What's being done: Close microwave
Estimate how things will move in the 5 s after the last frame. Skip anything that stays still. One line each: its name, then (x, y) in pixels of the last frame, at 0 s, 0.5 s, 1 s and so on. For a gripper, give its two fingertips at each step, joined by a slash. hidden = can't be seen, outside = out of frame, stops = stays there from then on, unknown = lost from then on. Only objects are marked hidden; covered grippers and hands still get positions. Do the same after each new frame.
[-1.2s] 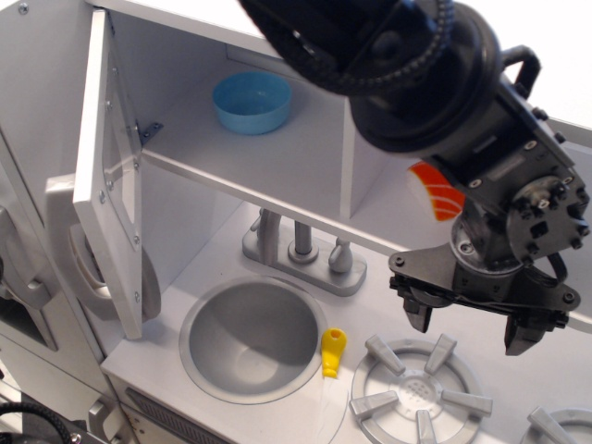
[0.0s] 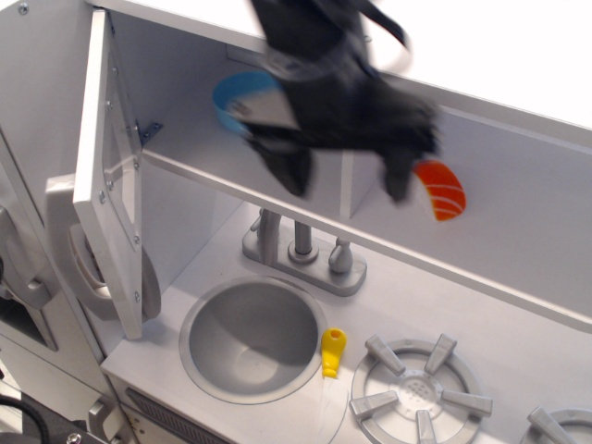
white microwave door: (107, 183) (107, 183) (107, 183) (107, 183) (129, 183) (180, 166) (209, 147) (210, 146) (210, 146) (220, 135) (231, 121)
black gripper: (298, 194)/(398, 201) (149, 153)/(248, 152) (80, 141)/(176, 139) (44, 142)/(139, 139) (100, 170)/(193, 163) (176, 161)/(268, 148) (214, 142)/(308, 121) (144, 146)/(237, 128) (101, 171)/(186, 157) (143, 172)/(223, 158) (173, 158)/(250, 142)

